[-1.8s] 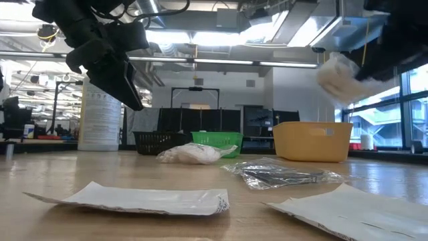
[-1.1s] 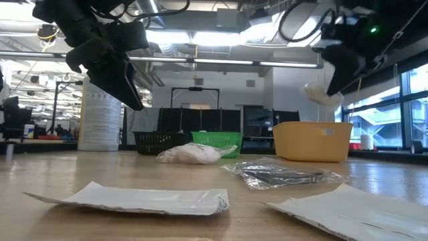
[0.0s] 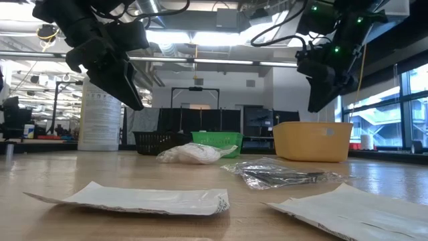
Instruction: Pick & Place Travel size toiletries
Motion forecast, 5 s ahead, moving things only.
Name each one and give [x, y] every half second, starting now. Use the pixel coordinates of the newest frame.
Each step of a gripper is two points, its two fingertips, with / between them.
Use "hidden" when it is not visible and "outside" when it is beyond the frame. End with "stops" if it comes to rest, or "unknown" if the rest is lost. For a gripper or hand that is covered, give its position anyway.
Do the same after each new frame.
white paper packet: [140, 200] [140, 200] [140, 200] [140, 200] [140, 200] [140, 200] [140, 200] [152, 200] [167, 200] [176, 193] [184, 145]
robot's left gripper: [140, 109]/[137, 109] [141, 87]/[132, 82] [103, 90]/[77, 88] [97, 98]/[59, 109] [97, 135]/[60, 158] [100, 152]/[60, 179] [63, 136]/outside [96, 180]/[40, 218] [103, 195]/[70, 221] [105, 208]/[105, 208] [125, 140]/[125, 141]
robot's right gripper: [309, 112]/[314, 112] [309, 94]/[313, 96] [319, 80]/[319, 81] [326, 79]/[327, 80] [326, 77]/[327, 77] [325, 76]/[326, 77] [325, 76]/[325, 76] [325, 76]/[326, 76] [324, 74]/[325, 75] [324, 73]/[324, 73] [323, 72]/[323, 72]

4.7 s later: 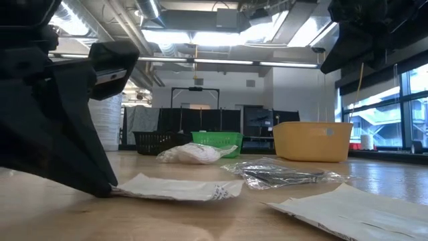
white paper packet: [178, 189] [189, 116] [202, 91] [212, 84] [214, 107] [216, 131] [216, 136] [216, 141] stops
robot's left gripper: [109, 198]/[108, 198] [147, 101]/[147, 101] [183, 46]/[183, 46] [199, 79]/[199, 79] [203, 99]/[203, 99] [206, 121]/[206, 121] [206, 121]/[207, 121] [209, 115]/[211, 117] [202, 94]/[202, 95] [168, 111]/[164, 114] [136, 120]/[130, 124]
robot's right gripper: [322, 71]/[323, 72] [322, 71]/[322, 72] [320, 75]/[321, 76] [320, 86]/[320, 86] [319, 86]/[319, 87] [320, 87]/[320, 87] [320, 87]/[320, 88] [320, 87]/[320, 87] [320, 87]/[321, 88] [321, 87]/[321, 88] [337, 85]/[337, 86]

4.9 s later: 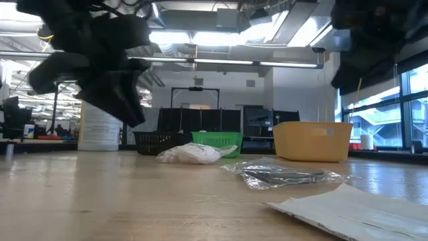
white item in printed clear bag: [195, 154] [195, 154] [195, 154] [195, 154] [195, 154] [200, 154] [201, 153] [202, 152] [203, 151] [206, 141] [217, 120]
robot's left gripper: [141, 121]/[135, 124] [152, 101]/[145, 106] [177, 98]/[168, 109] [176, 115]/[162, 122] [181, 139]/[166, 152] [192, 150]/[180, 166] [193, 141]/[183, 158] [194, 148]/[187, 161] [191, 154]/[191, 155] [190, 148]/[190, 148] [201, 120]/[201, 120]
robot's right gripper: [334, 85]/[334, 86] [329, 94]/[329, 95] [320, 90]/[320, 90] [318, 88]/[318, 88] [318, 88]/[318, 88] [318, 88]/[319, 89] [318, 88]/[318, 88] [318, 88]/[318, 88] [319, 88]/[319, 89] [312, 83]/[314, 86] [285, 78]/[298, 93]

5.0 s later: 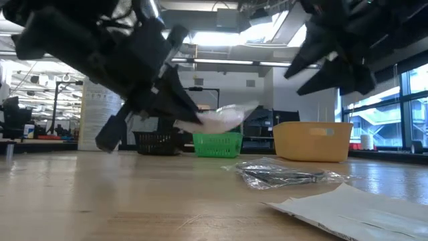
white item in printed clear bag: [217, 120] [236, 86] [237, 83] [236, 87] [239, 99] [256, 92] [285, 82] [299, 92] [302, 112] [298, 123] hidden
robot's left gripper: [201, 120]/[201, 120] [213, 89]/[213, 90] [216, 87]/[216, 88] [217, 86]/[216, 88] [217, 80]/[212, 96] [206, 77]/[205, 93] [208, 100]/[207, 108] [204, 90]/[201, 93] [201, 93]/[198, 97] [190, 89]/[182, 92] [195, 90]/[183, 95]
robot's right gripper: [285, 78]/[298, 93] [256, 49]/[267, 75] [246, 67]/[256, 89] [251, 78]/[251, 80] [256, 90]/[256, 90] [269, 77]/[270, 78] [296, 63]/[296, 63] [304, 81]/[305, 81] [307, 96]/[307, 96] [301, 108]/[302, 108] [295, 104]/[306, 109]

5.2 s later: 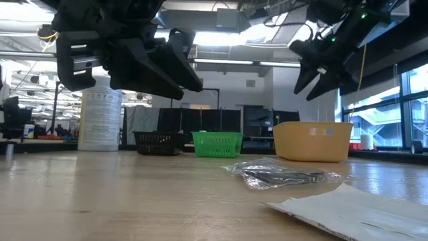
round black item in clear bag: [281, 174] [281, 174] [281, 174] [281, 174] [280, 174] [279, 173] [277, 173] [259, 167] [244, 147] [212, 121] [187, 99]
robot's left gripper: [197, 89]/[180, 96] [211, 111]/[192, 128] [234, 141]/[217, 160] [234, 153]/[221, 165] [233, 159]/[221, 165] [239, 171]/[229, 176] [233, 174]/[233, 174] [233, 161]/[233, 161] [221, 122]/[221, 122] [204, 86]/[204, 86] [179, 65]/[179, 65]
robot's right gripper: [294, 94]/[306, 100] [297, 81]/[306, 87] [300, 75]/[307, 81] [301, 75]/[306, 80] [302, 76]/[306, 80] [302, 77]/[305, 79] [304, 76]/[305, 78] [306, 73]/[307, 74] stops

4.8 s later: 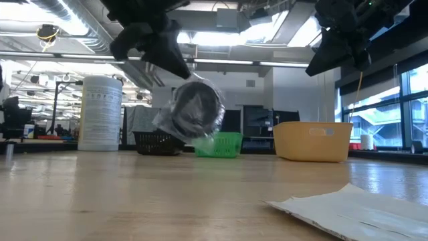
round black item in clear bag: [193, 112] [177, 80] [172, 98] [169, 104] [166, 122] [164, 129] [162, 131] [157, 134] [153, 137] stops
robot's left gripper: [187, 77]/[187, 77] [172, 54]/[172, 54] [167, 75]/[167, 75] [164, 82]/[164, 82] [160, 100]/[160, 100] [158, 109]/[158, 109] [157, 108]/[158, 110] [154, 108]/[156, 110] [164, 102]/[163, 104] [165, 102]/[160, 104] [160, 95]/[151, 97]
robot's right gripper: [307, 74]/[308, 75] [307, 74]/[308, 75] [307, 73]/[308, 75] [307, 73]/[308, 75] [307, 73]/[308, 75] [307, 73]/[308, 75] [311, 75]/[312, 77] [311, 82]/[312, 83] [332, 99]/[333, 101] [427, 124]/[427, 127] outside

